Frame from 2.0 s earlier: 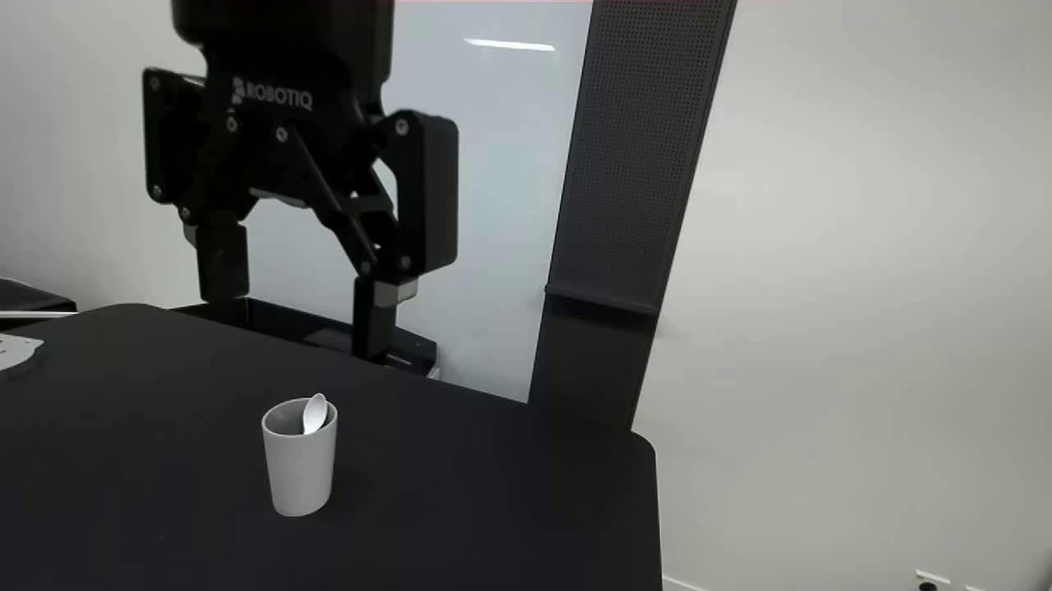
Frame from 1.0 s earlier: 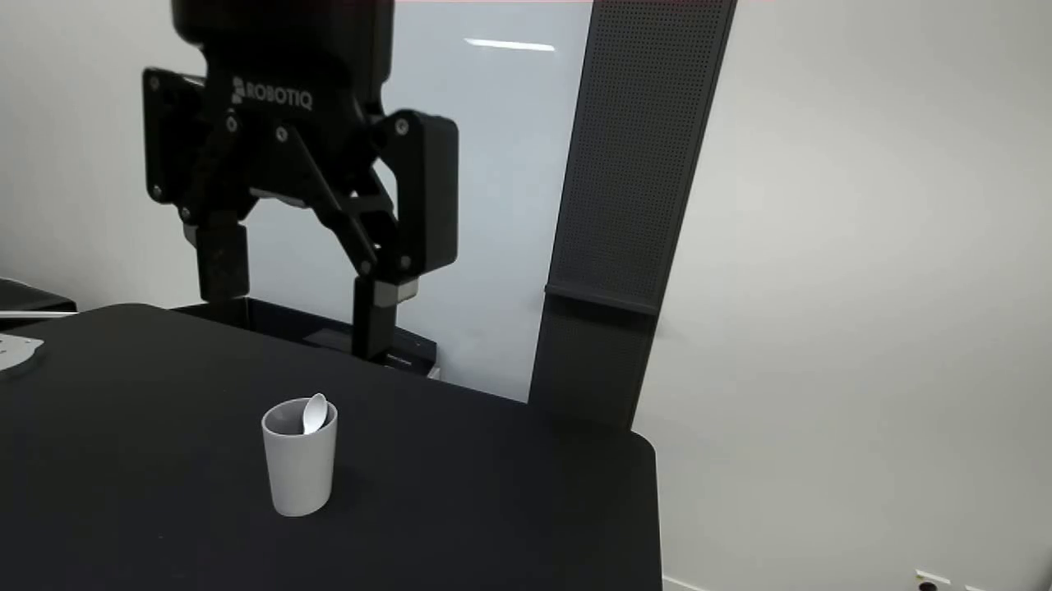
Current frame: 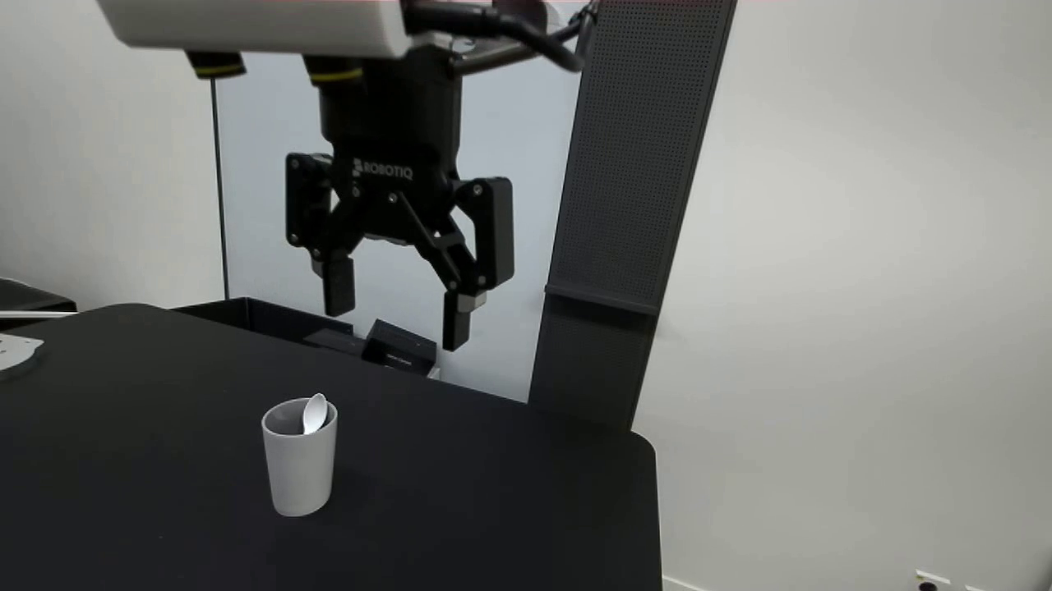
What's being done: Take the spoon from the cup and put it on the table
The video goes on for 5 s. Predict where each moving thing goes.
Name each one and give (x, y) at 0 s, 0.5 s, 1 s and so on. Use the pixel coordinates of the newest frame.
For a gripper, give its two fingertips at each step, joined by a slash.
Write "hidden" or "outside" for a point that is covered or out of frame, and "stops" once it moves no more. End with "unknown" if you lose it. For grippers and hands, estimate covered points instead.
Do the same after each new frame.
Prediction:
gripper: (452, 342)/(347, 313) (474, 341)/(395, 310) (472, 360)/(429, 325) (457, 371)/(444, 340) (370, 383)/(385, 357) (333, 366)/(354, 340) (333, 366)/(355, 340) (336, 394)/(358, 368) (341, 404)/(362, 377) (327, 403)/(351, 377) (316, 407)/(342, 382)

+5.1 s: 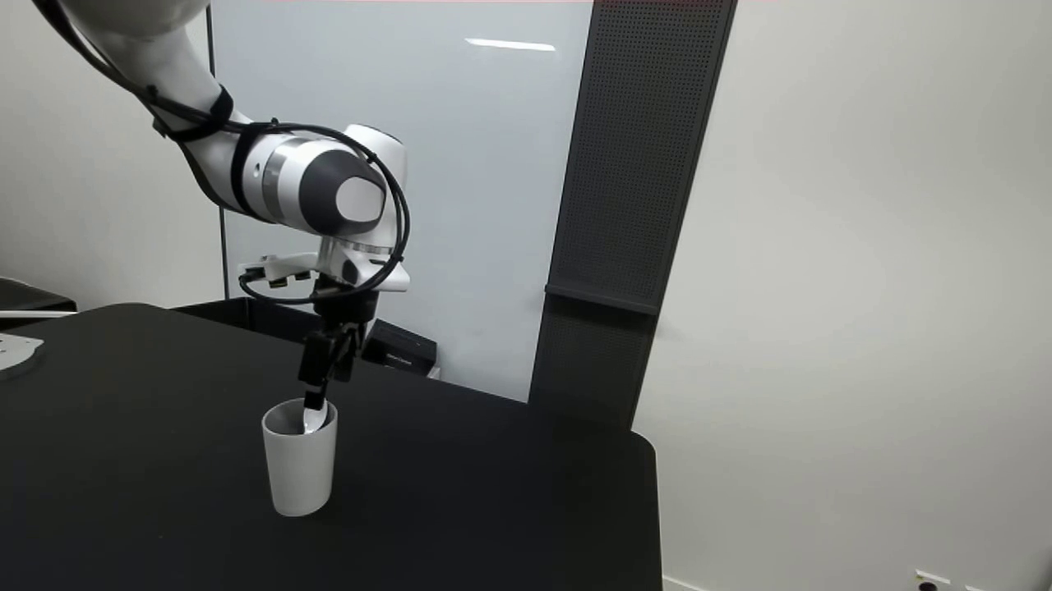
white plastic spoon: (304, 448) (304, 448) (304, 448) (304, 448) (304, 448) (304, 448) (304, 447) (306, 441) (307, 427) (307, 404) (309, 372)
gripper: (315, 408)/(341, 383) (310, 410)/(338, 385) (309, 410)/(336, 385) (315, 410)/(329, 397) (320, 406)/(323, 403) (314, 406)/(327, 393) (311, 403)/(331, 383) (317, 398)/(324, 391) (318, 386)/(319, 385) (313, 366)/(314, 365) (317, 325)/(317, 324)

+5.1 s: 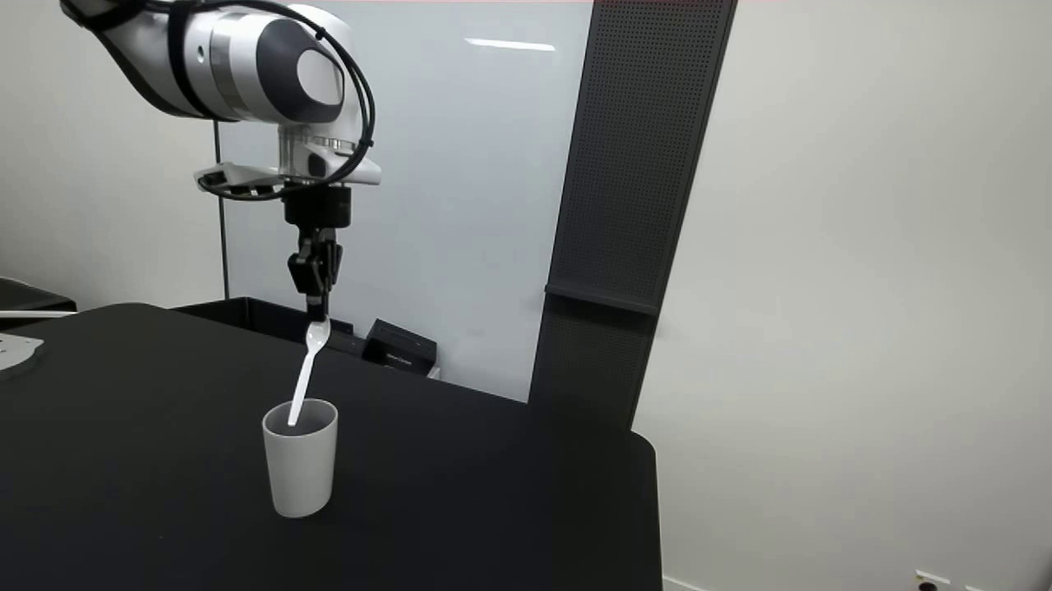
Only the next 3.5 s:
white plastic spoon: (309, 368) (351, 355) (385, 407) (407, 460) (406, 505) (414, 543) (412, 563) (411, 568)
gripper: (319, 321)/(319, 320) (357, 307)/(357, 306) (407, 350)/(408, 350) (426, 406)/(427, 405) (426, 452)/(426, 451) (429, 491)/(430, 490) (433, 487)/(437, 478) (452, 412)/(458, 387)

